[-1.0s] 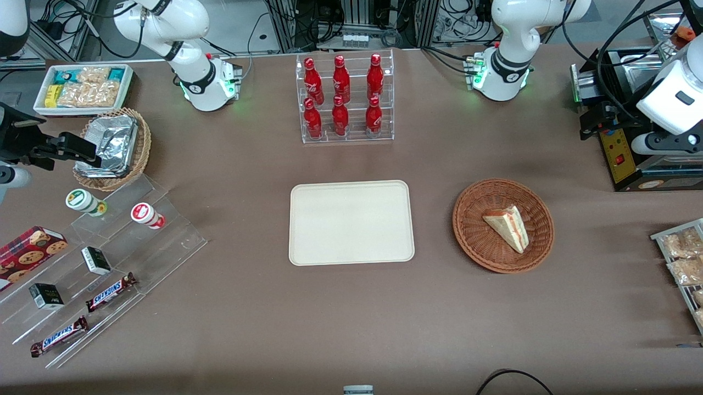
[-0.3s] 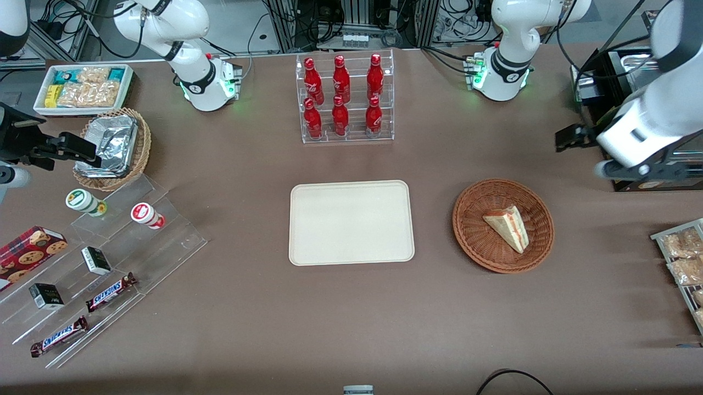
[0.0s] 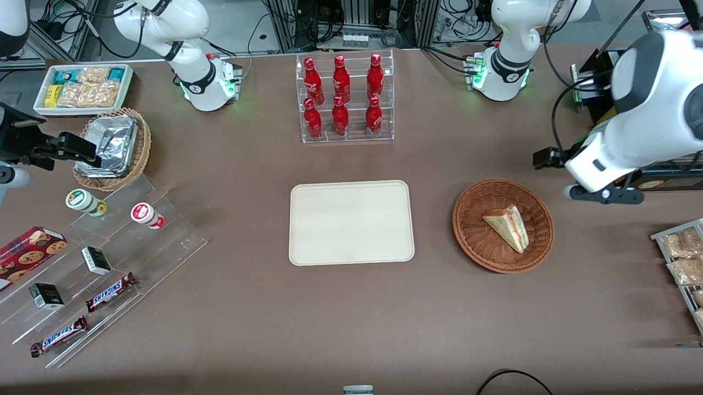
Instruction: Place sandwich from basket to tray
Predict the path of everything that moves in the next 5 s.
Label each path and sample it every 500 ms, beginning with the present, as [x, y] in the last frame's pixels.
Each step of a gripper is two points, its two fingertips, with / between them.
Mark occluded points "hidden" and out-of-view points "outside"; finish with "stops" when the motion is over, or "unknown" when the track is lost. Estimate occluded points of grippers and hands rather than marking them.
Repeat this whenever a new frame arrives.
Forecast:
wrapped triangular sandwich: [507, 228] [507, 228] [507, 228] [507, 228] [507, 228] [502, 226] [494, 224] [489, 223] hidden [366, 222] [357, 226]
gripper: [538, 166]/[578, 168] [515, 186]/[549, 188] [507, 200]/[537, 193] [509, 220]/[529, 199] [505, 227]/[522, 205] [500, 228]/[514, 207] [503, 224]/[510, 215] [480, 211]/[485, 208] [426, 213]/[432, 211] [373, 209]/[378, 208] [351, 214]/[356, 213]

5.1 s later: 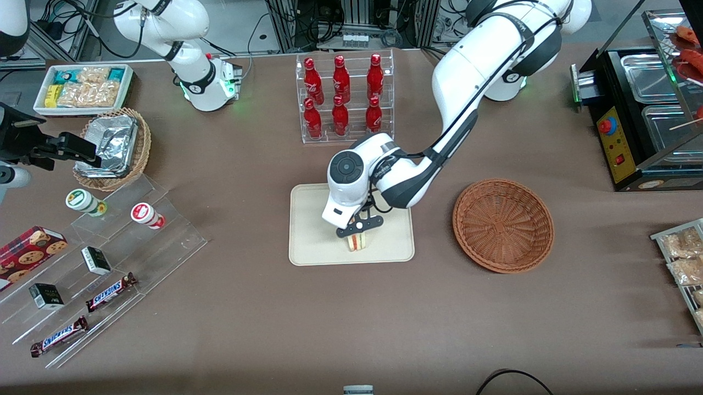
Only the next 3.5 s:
gripper: [350, 216]/[355, 215] [344, 220]/[358, 215] [338, 222]/[368, 213] [377, 226]/[412, 222] [449, 228]/[487, 222] [464, 220]/[502, 214] [516, 209]/[557, 205] [590, 170]/[637, 174]

